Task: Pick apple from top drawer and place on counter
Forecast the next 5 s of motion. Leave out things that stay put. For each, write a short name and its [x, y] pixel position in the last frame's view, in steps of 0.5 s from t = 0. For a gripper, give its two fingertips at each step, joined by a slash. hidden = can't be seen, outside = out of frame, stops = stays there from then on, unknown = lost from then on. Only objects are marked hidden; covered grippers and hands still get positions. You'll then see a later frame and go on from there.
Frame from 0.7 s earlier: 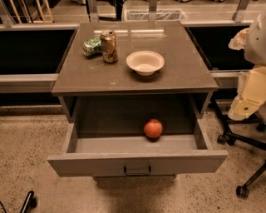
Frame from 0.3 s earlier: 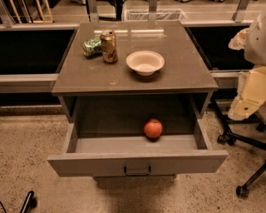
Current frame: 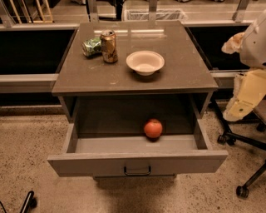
red apple: [153, 129] [153, 129] [153, 129] [153, 129] [153, 129] [153, 129] [153, 129] [153, 129] [151, 125] [150, 118] [160, 100]
robot gripper: [226, 118]/[223, 50] [200, 146]/[190, 88] [189, 154]/[177, 100] [183, 151]/[174, 101] [174, 146]/[172, 104] [164, 141]/[169, 108] [156, 139]/[165, 111] [149, 137]/[160, 115] [146, 133]/[154, 113] [147, 128]/[150, 105] [158, 112]/[159, 87]

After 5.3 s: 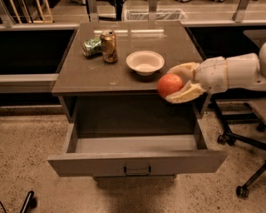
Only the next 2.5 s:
red apple: [170, 87] [178, 74] [178, 68] [175, 67] [177, 70] [177, 70]
robot gripper: [167, 99]/[168, 72] [174, 84]/[178, 63] [172, 76]/[179, 57] [168, 75]/[177, 57] [168, 80]/[180, 62] [169, 88]/[186, 59]

